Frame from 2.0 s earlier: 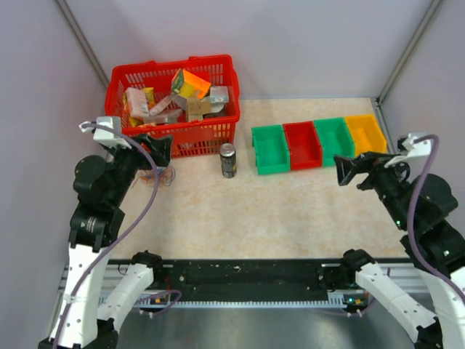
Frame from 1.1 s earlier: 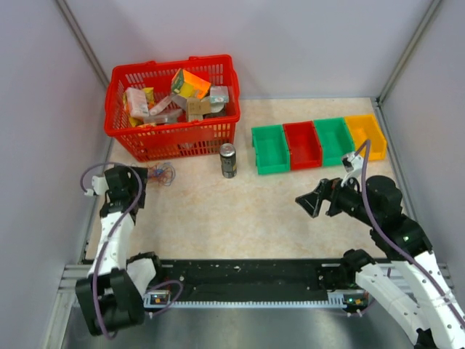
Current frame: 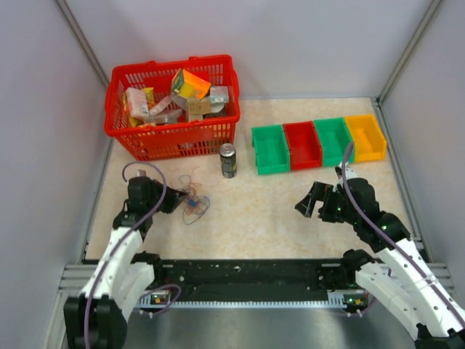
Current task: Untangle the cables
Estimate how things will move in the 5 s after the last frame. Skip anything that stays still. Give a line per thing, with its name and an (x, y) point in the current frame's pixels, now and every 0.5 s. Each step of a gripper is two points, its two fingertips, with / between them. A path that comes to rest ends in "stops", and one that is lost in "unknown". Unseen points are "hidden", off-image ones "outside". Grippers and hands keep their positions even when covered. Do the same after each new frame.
red-orange cable: (191, 190) (226, 210) (259, 207) (257, 207) (252, 205) (248, 201) (245, 197) (246, 195) (233, 194) (193, 188) (151, 181)
blue cable: (195, 204) (230, 228) (262, 228) (264, 227) (258, 224) (255, 221) (252, 219) (248, 217) (262, 214) (272, 209) (284, 205)
orange cable: (193, 204) (226, 230) (259, 229) (262, 229) (256, 226) (253, 223) (245, 224) (246, 221) (254, 217) (239, 213) (216, 211)
dark purple cable: (195, 210) (231, 233) (263, 231) (265, 231) (259, 228) (255, 225) (248, 221) (246, 221) (252, 216) (243, 210) (232, 206)
blue cable: (193, 203) (227, 227) (260, 228) (262, 227) (255, 224) (251, 220) (244, 218) (243, 215) (253, 211) (241, 208) (223, 207)
thin yellow cable: (193, 206) (226, 231) (259, 232) (262, 231) (256, 228) (253, 225) (246, 225) (246, 223) (254, 219) (243, 217) (225, 218)
robot's left gripper: (186, 194)/(186, 194) (233, 214)/(233, 214) (273, 206)/(273, 206) (254, 207)/(254, 207) (256, 209)/(256, 209) (245, 200)/(245, 200) (244, 187)/(244, 187) (249, 187)/(249, 187) (227, 178)/(227, 178) (174, 175)/(174, 175) (127, 160)/(127, 160)
robot's right gripper: (296, 206)/(318, 209) (283, 211)/(303, 212) (285, 215)/(303, 216) (263, 225)/(280, 220) (259, 219)/(264, 218) (272, 210)/(273, 210) (274, 219)/(290, 214) (250, 220)/(262, 212) (278, 210)/(279, 210) (301, 205)/(301, 205) (336, 199)/(336, 199)

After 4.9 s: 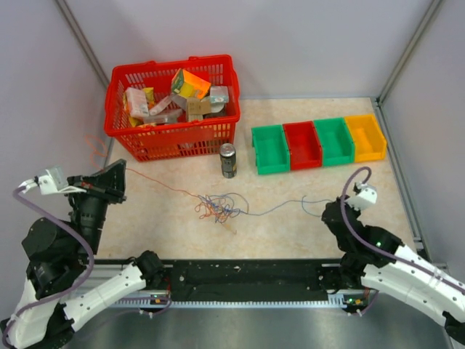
red-orange cable: (150, 180) (154, 186) (165, 196) (182, 195) (187, 192) (213, 178) (229, 169) (245, 196) (254, 212) (247, 238) (245, 248)
blue cable: (276, 207) (319, 198) (321, 202) (297, 222) (288, 226) (288, 224) stops
orange cable: (211, 210) (233, 215) (248, 227) (253, 227) (254, 226) (254, 224) stops
dark purple cable: (227, 205) (254, 212) (267, 222) (270, 226) (269, 227) (266, 226) stops
blue cable: (219, 207) (240, 208) (256, 218) stops
thin yellow cable: (222, 217) (242, 219) (253, 228) stops
robot's left gripper: (123, 159)/(123, 159) (109, 166)/(109, 166) (102, 170)/(102, 170) (137, 158)/(137, 158) (144, 158)/(144, 158) (164, 162)/(164, 162) (192, 171)/(192, 171) (246, 202)/(246, 202) (254, 211)/(254, 211) (248, 207)/(249, 210) (253, 212)/(253, 212)
robot's right gripper: (329, 204)/(329, 204) (376, 189)/(376, 189) (383, 187)/(383, 187) (289, 203)/(313, 199) (240, 234)/(249, 219) (247, 198)/(247, 198) (250, 172)/(250, 172) (254, 206)/(254, 206) (263, 214)/(263, 214) (261, 222)/(261, 222) (258, 221)/(258, 221)

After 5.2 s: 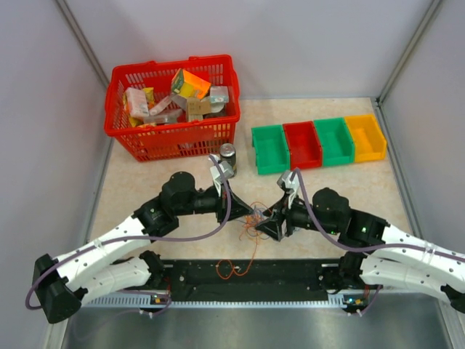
red-orange cable: (246, 249) (246, 248) (245, 247) (247, 239) (317, 101) (307, 133) (312, 101) (307, 106) (304, 143) (303, 149) (302, 149)
robot's left gripper: (253, 210)/(253, 210) (252, 207)/(252, 207) (252, 205)/(252, 205) (205, 176)/(223, 190) (204, 183)/(223, 194) (215, 192)/(232, 204) (218, 195)/(234, 206) (219, 196)/(235, 207) (222, 199)/(238, 209) (225, 204)/(241, 211) (231, 208)/(247, 214)
robot's right gripper: (255, 225)/(263, 213) (247, 221)/(257, 204) (244, 214)/(247, 210) (258, 179)/(258, 179) (319, 74)/(319, 74) (317, 99)/(317, 99) (320, 61)/(320, 61) (309, 71)/(309, 71) (311, 126)/(311, 126) (302, 130)/(302, 130) (306, 136)/(306, 136)

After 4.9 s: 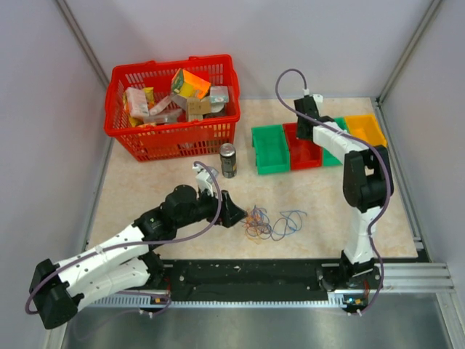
blue cable: (288, 222) (288, 222) (288, 222) (288, 222) (288, 224) (286, 222) (265, 223) (214, 213) (217, 214) stops
orange cable: (254, 222) (254, 222) (254, 222) (254, 222) (254, 221) (253, 207) (230, 184) (209, 174) (211, 182) (207, 182) (201, 182)
dark purple cable: (264, 225) (264, 225) (264, 225) (264, 225) (264, 225) (261, 212) (247, 205) (215, 183) (221, 196) (218, 193) (216, 190)
blue cable: (259, 220) (259, 220) (259, 220) (259, 220) (259, 220) (256, 207) (239, 194) (206, 184) (210, 191) (206, 190) (202, 189)
thin yellow cable: (256, 230) (256, 230) (256, 230) (256, 230) (256, 229) (253, 214) (229, 199) (205, 190) (209, 194) (207, 196) (203, 198)
robot's left gripper: (230, 207)/(246, 213) (235, 213)/(250, 216) (241, 221)/(256, 223) (245, 207)/(261, 214) (249, 214)/(253, 217) (250, 203)/(250, 203) (218, 167)/(218, 167) (201, 163)/(201, 163) (202, 167)/(202, 167) (198, 169)/(198, 169) (197, 170)/(197, 170)
robot's right gripper: (306, 136)/(306, 136) (304, 133)/(309, 134) (298, 144)/(319, 144) (281, 208)/(299, 206) (275, 222)/(288, 222) (273, 220)/(285, 222) (286, 221)/(286, 221) (277, 216)/(290, 216) (237, 211)/(246, 204) (218, 211)/(226, 207) (218, 210)/(220, 210)

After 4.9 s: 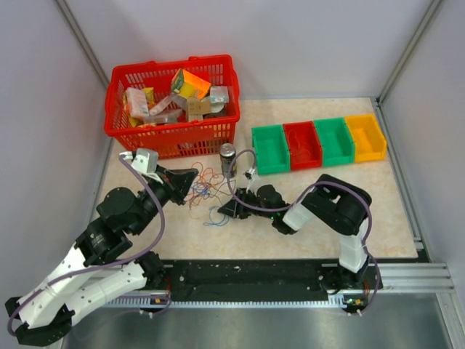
blue cable: (215, 212) (247, 206) (312, 193) (336, 190) (320, 169) (329, 144) (332, 136) (333, 141) (334, 145) stops
orange cable: (203, 182) (183, 181) (146, 185) (150, 195) (181, 197) (210, 202) (228, 209) (235, 215) (242, 222) (251, 228) (259, 232)
dark purple cable: (215, 190) (220, 189) (183, 198) (158, 207) (175, 204) (205, 203) (224, 205) (233, 209) (241, 213) (246, 219) (248, 224)
blue cable: (202, 190) (201, 187) (162, 192) (155, 202) (176, 207) (205, 213) (223, 218) (230, 224) (237, 230) (244, 235) (250, 238)
thin yellow cable: (204, 198) (197, 195) (160, 195) (157, 205) (180, 211) (209, 217) (227, 223) (233, 229) (240, 235) (248, 237) (256, 237)
robot's left gripper: (197, 170)/(197, 170) (181, 170)/(181, 170) (131, 180)/(131, 180) (139, 182)/(139, 182) (178, 187)/(178, 187) (211, 198)/(211, 198) (228, 204)/(228, 204) (236, 208)/(236, 208) (241, 214)/(241, 214) (257, 220)/(257, 220) (262, 222)/(262, 222)
robot's right gripper: (218, 210)/(221, 209) (249, 207)/(249, 207) (328, 187)/(328, 187) (351, 183)/(351, 183) (348, 150)/(348, 150) (355, 115)/(355, 115) (346, 124)/(346, 124) (347, 131)/(347, 131) (333, 137)/(347, 141) (334, 146)/(352, 154) (349, 158)/(359, 166)

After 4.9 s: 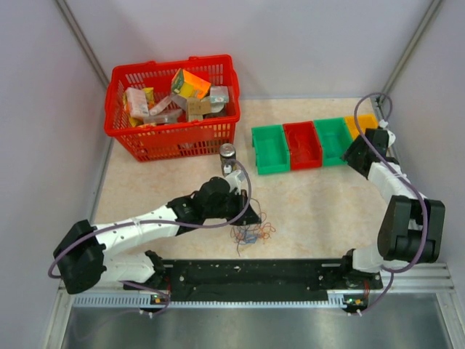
orange cable: (259, 231) (261, 233) (263, 236) (264, 239) (264, 236) (265, 223) (265, 206) (259, 179) (234, 164) (214, 152) (235, 159)
dark purple cable: (248, 224) (248, 226) (249, 228) (250, 231) (249, 231) (250, 224) (255, 215) (254, 205) (249, 213) (245, 217) (242, 216)
blue cable: (249, 238) (251, 241) (253, 245) (254, 246) (254, 244) (256, 238) (260, 231) (264, 220) (264, 218) (263, 216) (260, 215)
thin yellow cable: (255, 236) (258, 239) (260, 241) (261, 243) (261, 241) (261, 230) (261, 219) (260, 207) (232, 165) (204, 142) (228, 150)
robot's left gripper: (261, 221)/(261, 221) (263, 222)/(263, 222) (265, 224)/(265, 224) (266, 228)/(266, 228) (267, 226)/(267, 226) (269, 205)/(269, 205) (263, 190)/(263, 190) (264, 172)/(264, 172) (195, 133)/(195, 133) (164, 118)/(164, 118) (191, 114)/(191, 114)
robot's right gripper: (345, 158)/(356, 166) (348, 152)/(351, 155) (341, 144)/(346, 148) (332, 135)/(335, 137) (329, 116)/(337, 121) (281, 187)/(296, 187) (272, 228)/(283, 223) (261, 224)/(269, 223) (269, 219)/(282, 218) (274, 220)/(291, 220) (268, 224)/(283, 221)

